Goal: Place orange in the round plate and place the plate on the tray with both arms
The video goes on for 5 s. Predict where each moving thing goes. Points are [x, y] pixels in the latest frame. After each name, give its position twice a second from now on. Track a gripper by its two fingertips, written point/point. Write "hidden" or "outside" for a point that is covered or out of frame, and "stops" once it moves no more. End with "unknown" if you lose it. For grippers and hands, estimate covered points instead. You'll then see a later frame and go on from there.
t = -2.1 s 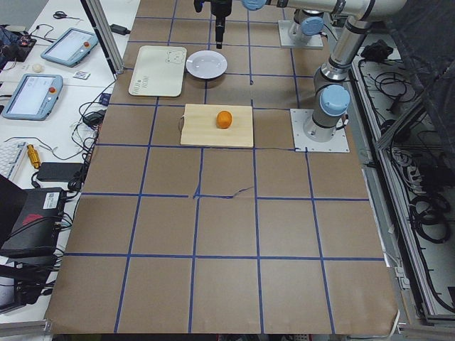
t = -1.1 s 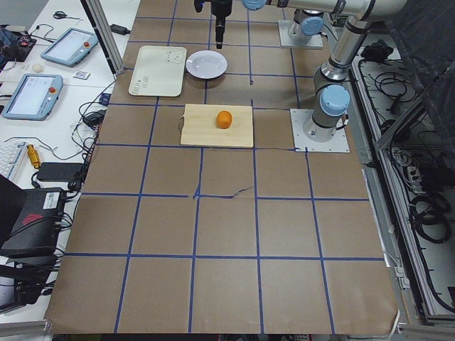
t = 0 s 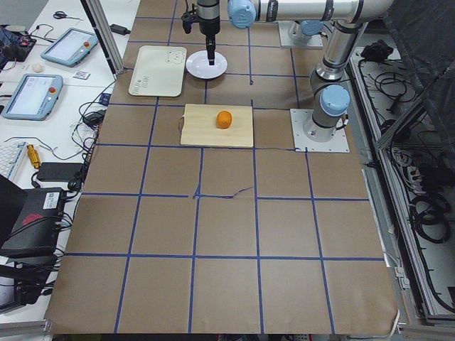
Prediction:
orange: [224, 119] [224, 119] [224, 119] [224, 119] [224, 119] [220, 103] [214, 82] [209, 61] stops
right gripper: [212, 65]/[212, 59] [213, 93]/[213, 87] [215, 109]/[216, 102] [218, 115]/[218, 108] [221, 122]/[221, 114] [217, 107]/[218, 99] [213, 86]/[214, 78] [208, 65]/[209, 58] [210, 59]/[210, 52] [211, 53]/[212, 47] [213, 47]/[213, 41]

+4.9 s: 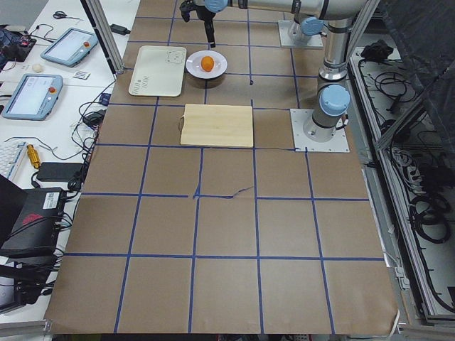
left gripper: outside outside outside [201, 38]/[199, 33] [203, 45]/[204, 39] [205, 48]/[207, 43] [208, 50]/[210, 45] [211, 51]/[213, 48] [212, 52]/[213, 49] [212, 53]/[213, 50] [208, 51]/[209, 49]

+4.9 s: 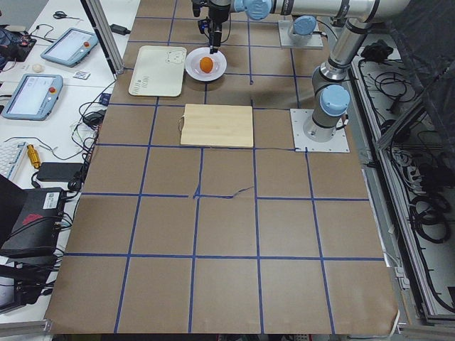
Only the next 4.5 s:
orange: [206, 65] [179, 54] [156, 48] [160, 52] [162, 56] [163, 62] [163, 63] [162, 63] stops
white round plate: [205, 64] [182, 53] [163, 47] [162, 51] [163, 55] [164, 60] stops
left gripper: [212, 53]/[213, 50] [190, 43]/[191, 41] [171, 38]/[173, 36] [171, 42]/[172, 40] [171, 46]/[173, 43] [171, 48]/[174, 45] [171, 43]/[171, 40] [170, 35]/[166, 31] outside outside

